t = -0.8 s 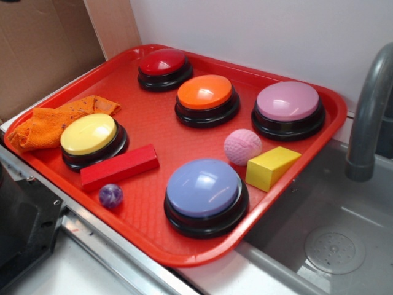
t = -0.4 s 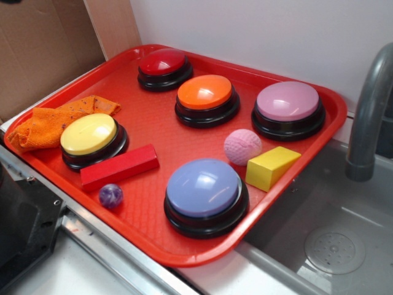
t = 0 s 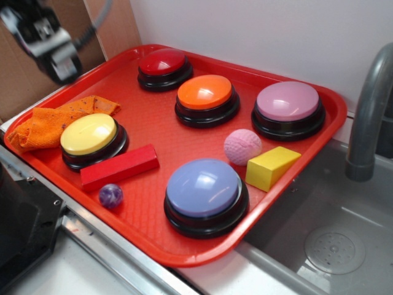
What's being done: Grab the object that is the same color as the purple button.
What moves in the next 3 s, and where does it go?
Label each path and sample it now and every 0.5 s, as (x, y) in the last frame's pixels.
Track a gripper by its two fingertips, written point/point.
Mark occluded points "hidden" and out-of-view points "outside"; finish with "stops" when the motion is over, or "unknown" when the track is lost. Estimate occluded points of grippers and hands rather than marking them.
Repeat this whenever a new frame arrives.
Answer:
robot's right gripper: (49, 54)/(75, 70) (94, 138)/(118, 157) (100, 180)/(126, 204) (103, 190)/(126, 210) (106, 192)/(123, 205) (104, 162)/(121, 175) (94, 68)/(112, 77)

